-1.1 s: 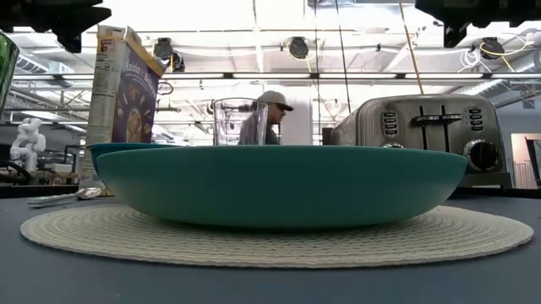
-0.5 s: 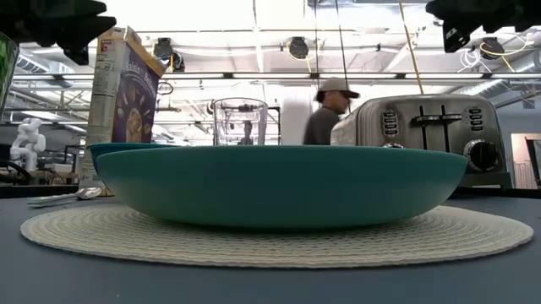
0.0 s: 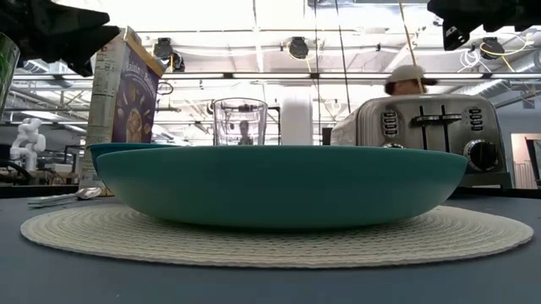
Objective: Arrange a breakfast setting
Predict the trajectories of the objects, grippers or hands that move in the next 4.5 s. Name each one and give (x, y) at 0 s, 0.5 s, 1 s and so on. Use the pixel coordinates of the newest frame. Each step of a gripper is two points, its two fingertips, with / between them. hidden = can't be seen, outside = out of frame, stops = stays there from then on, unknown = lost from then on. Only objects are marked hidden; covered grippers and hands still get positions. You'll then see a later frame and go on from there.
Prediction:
robot's left gripper: (118, 28)/(107, 16) (130, 43)/(126, 36) (131, 47)/(127, 41) (132, 50)/(127, 43) (132, 55)/(128, 50) (133, 72)/(128, 67) stops
robot's right gripper: (435, 2)/(435, 2) (438, 9)/(438, 9) (444, 31)/(444, 31) (438, 57)/(438, 57) (435, 74)/(435, 74) stops

